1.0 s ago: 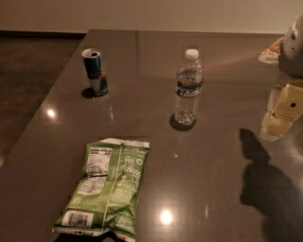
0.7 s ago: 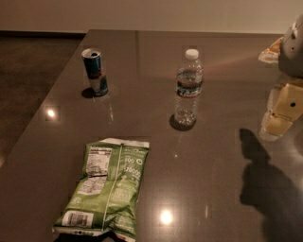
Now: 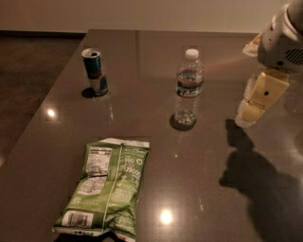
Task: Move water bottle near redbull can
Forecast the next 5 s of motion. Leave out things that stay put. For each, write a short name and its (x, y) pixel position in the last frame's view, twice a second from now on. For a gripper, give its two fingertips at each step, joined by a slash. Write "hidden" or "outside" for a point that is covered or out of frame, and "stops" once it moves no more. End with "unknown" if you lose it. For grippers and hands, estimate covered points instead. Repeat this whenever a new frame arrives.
clear plastic water bottle: (188, 89) (188, 89) (188, 89) (188, 88) (186, 87) (179, 82) (164, 71) (145, 67) (130, 67) (122, 67) (113, 68)
robot gripper: (242, 124)/(245, 51) (217, 114)/(225, 51) (203, 108)/(213, 51) (192, 103)/(203, 54) (182, 94)/(192, 62) (171, 85)/(180, 64) (155, 74)/(164, 53) (136, 70)/(145, 50) (121, 70)/(130, 50) (112, 70)/(123, 50) (104, 70)/(115, 50)

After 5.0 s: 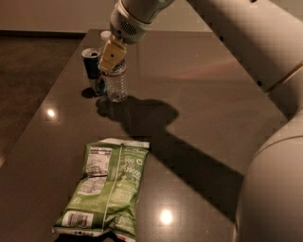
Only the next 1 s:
robot gripper: (104, 70)/(115, 50) (103, 76)/(117, 47) (102, 81)/(118, 43)

